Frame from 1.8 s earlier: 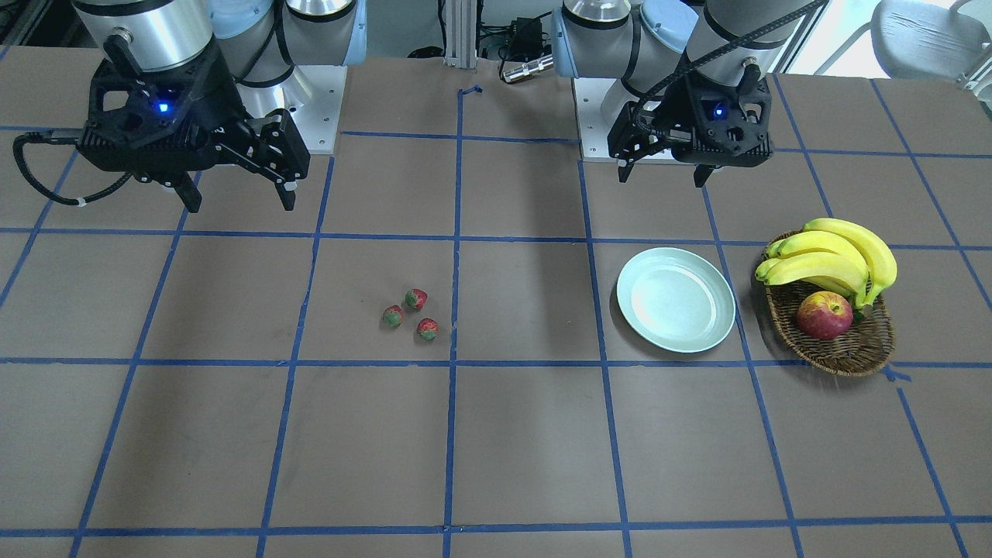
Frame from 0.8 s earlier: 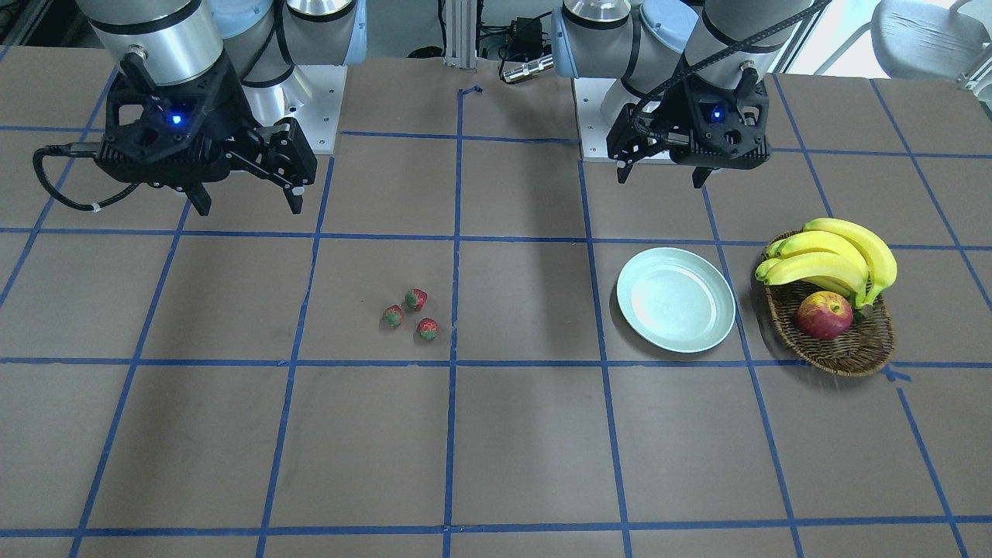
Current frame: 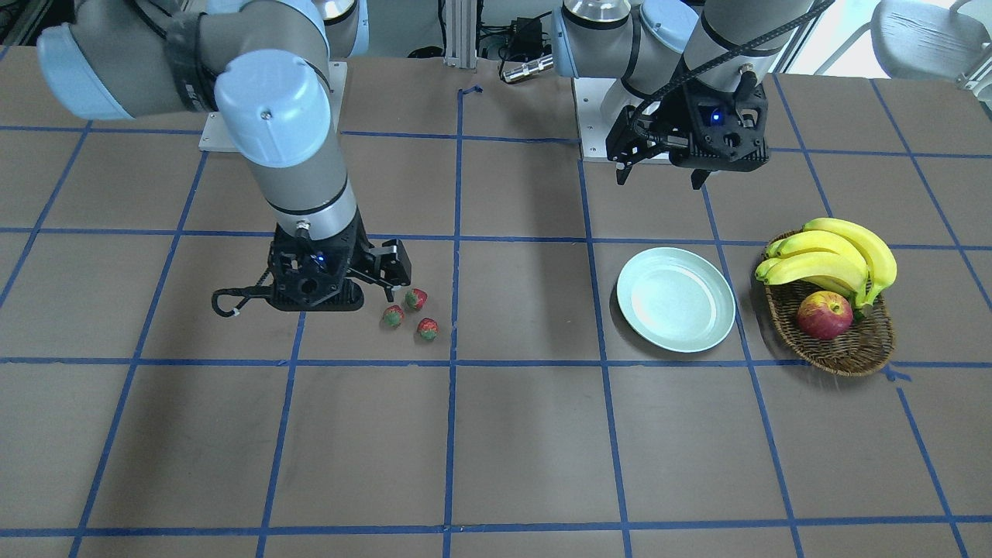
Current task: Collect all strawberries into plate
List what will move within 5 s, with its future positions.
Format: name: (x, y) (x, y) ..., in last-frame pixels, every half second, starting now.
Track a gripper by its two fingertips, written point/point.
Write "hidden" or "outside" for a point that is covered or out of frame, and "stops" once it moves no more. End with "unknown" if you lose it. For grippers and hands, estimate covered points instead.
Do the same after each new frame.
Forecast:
red strawberry: (428, 329) hidden hidden hidden hidden hidden hidden hidden hidden hidden (482, 316)
robot's right gripper: (388, 294)/(319, 294) (440, 326)/(378, 324) (451, 339)/(395, 336) (459, 334)/(409, 332) (454, 330)/(418, 329) (447, 332)/(429, 331) (483, 322)/(464, 320) (499, 314)/(476, 312) (504, 313)/(450, 308) (452, 304)/(402, 286) (437, 310)/(394, 284)

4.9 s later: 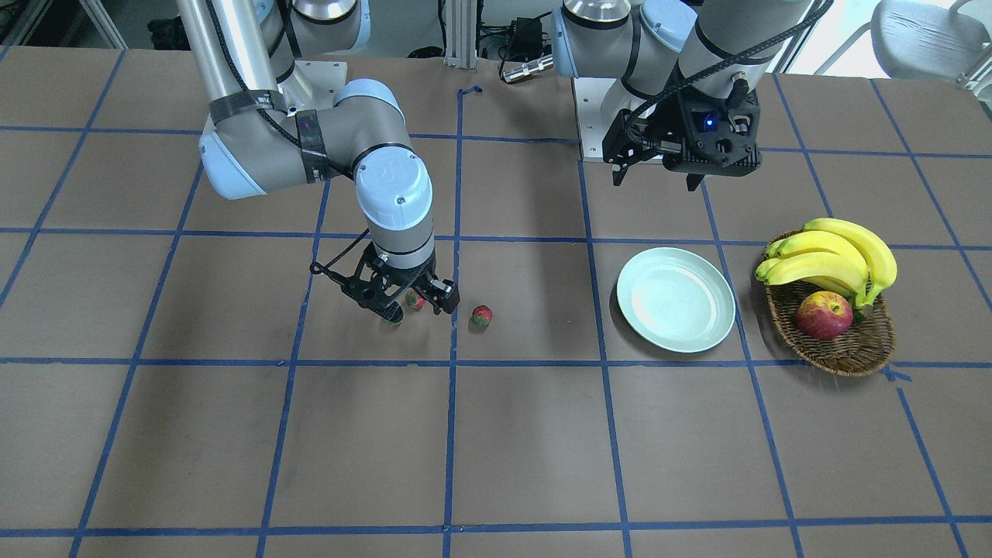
red strawberry: (415, 299) (415, 299) (415, 299) (415, 299) hidden hidden (511, 321) (490, 338) stops
robot's right gripper: (437, 308)/(394, 283) (434, 312)/(395, 287) (426, 310)/(405, 297) (441, 306)/(425, 297) (494, 297)/(478, 290) (525, 315)/(508, 308) (534, 315)/(507, 306) (545, 309)/(496, 292) (495, 311)/(443, 293) (435, 316)/(383, 303) (418, 315)/(375, 305)

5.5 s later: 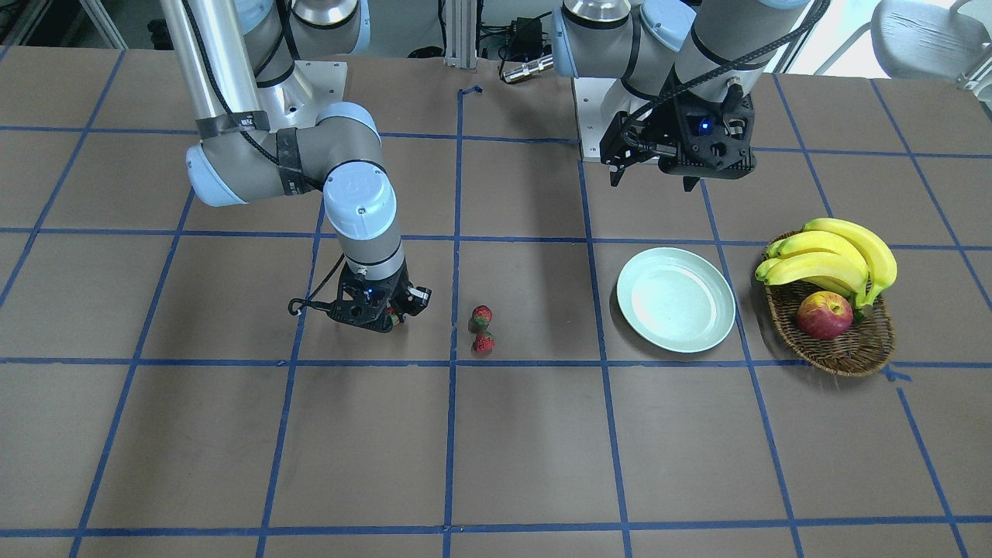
red strawberry with green top: (392, 316) (439, 314) (486, 311) (532, 309) (537, 311) (538, 313) (538, 313) (538, 313) hidden hidden hidden
robot's left gripper: (682, 187)/(615, 183) (681, 187)/(615, 183) (682, 187)/(615, 183) (682, 187)/(615, 183) (681, 187)/(615, 183) (683, 189)/(616, 185) (686, 204)/(620, 201) (674, 229)/(610, 227) (623, 270)/(564, 267) (592, 289)/(537, 286) (574, 303)/(523, 299)
robot's right gripper: (403, 317)/(384, 312) (434, 314)/(417, 308) (521, 300)/(504, 295) (547, 308)/(530, 303) (556, 309)/(520, 298) (536, 281)/(482, 268) (450, 246)/(385, 241) (388, 204)/(312, 202) (381, 193)/(297, 195) (362, 194)/(275, 201) (289, 171)/(198, 180)

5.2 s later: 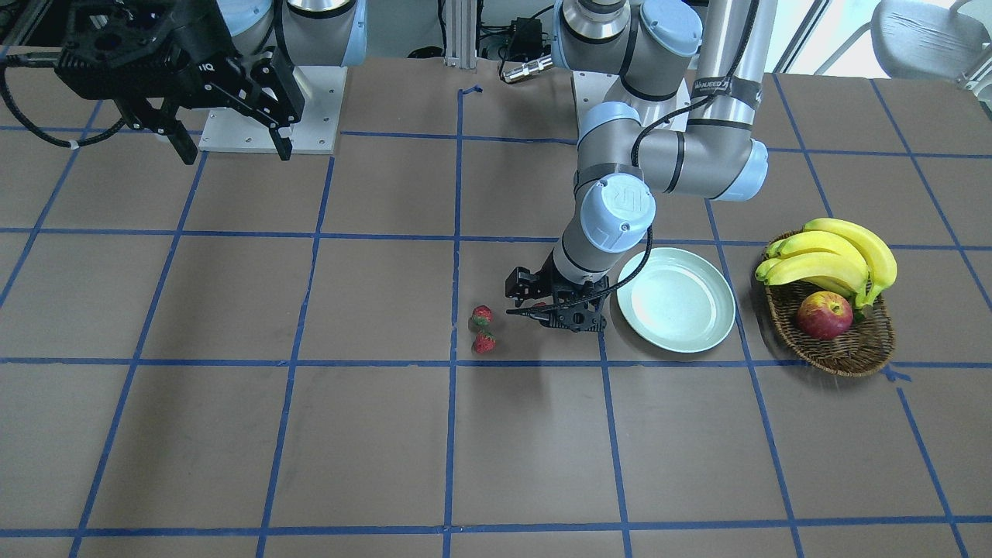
robot's left gripper: (569, 307)/(519, 302) (559, 310)/(523, 307) (552, 309)/(535, 308) (593, 297)/(575, 297) (665, 282)/(646, 283) (703, 288)/(685, 289) (714, 292)/(681, 295) (696, 289)/(644, 297) (602, 296)/(548, 303) (552, 326)/(499, 332) (521, 334)/(470, 341)
robot's right gripper: (284, 157)/(196, 160) (268, 157)/(182, 149) (269, 158)/(182, 156) (267, 164)/(178, 164) (264, 171)/(176, 171) stops

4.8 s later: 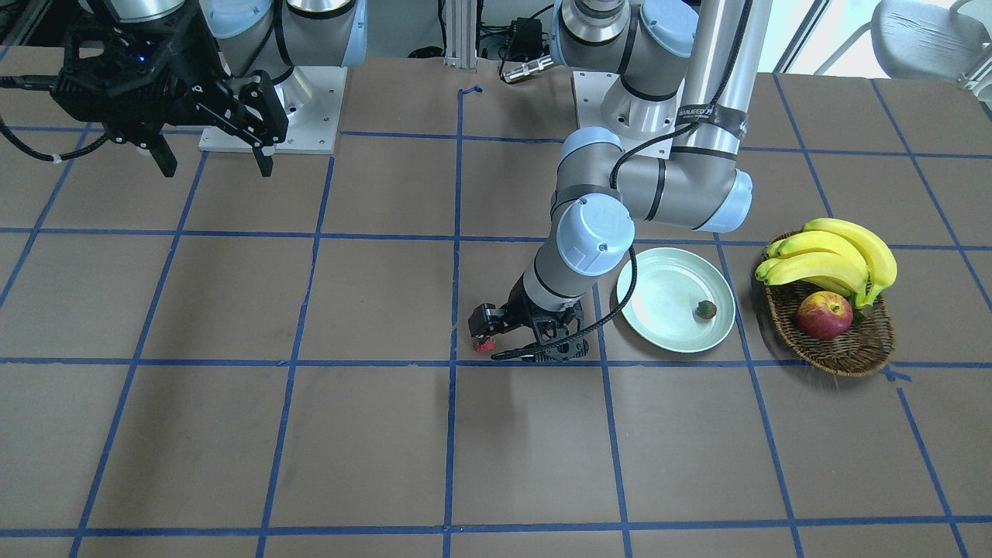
red strawberry: (484, 343) (484, 343) (494, 348) (526, 354) (615, 338) (649, 323) (678, 309) (657, 303) (637, 297) stops
robot's left gripper: (533, 333)/(482, 339) (509, 336)/(464, 341) (493, 343)/(474, 344) (531, 356)/(510, 356) (624, 332)/(604, 335) (687, 304)/(667, 307) (701, 295)/(670, 300) (664, 294)/(611, 303) (561, 299)/(511, 315) (522, 304)/(474, 318) (502, 307)/(468, 317)

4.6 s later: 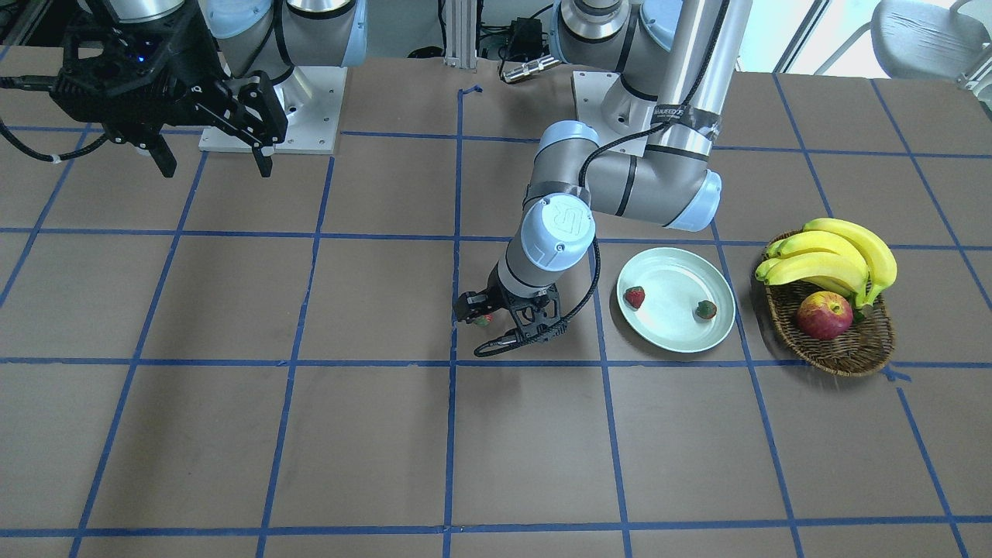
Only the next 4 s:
red strawberry: (482, 316) (489, 316) (542, 322) (601, 330) hidden hidden hidden (657, 305) (657, 305)
robot's left gripper: (515, 305)/(469, 318) (494, 310)/(475, 316) (526, 327)/(508, 333) (602, 329)/(584, 335) (665, 314)/(646, 319) (687, 300)/(669, 304) (709, 293)/(663, 303) (715, 293)/(653, 299) (719, 252)/(645, 250)

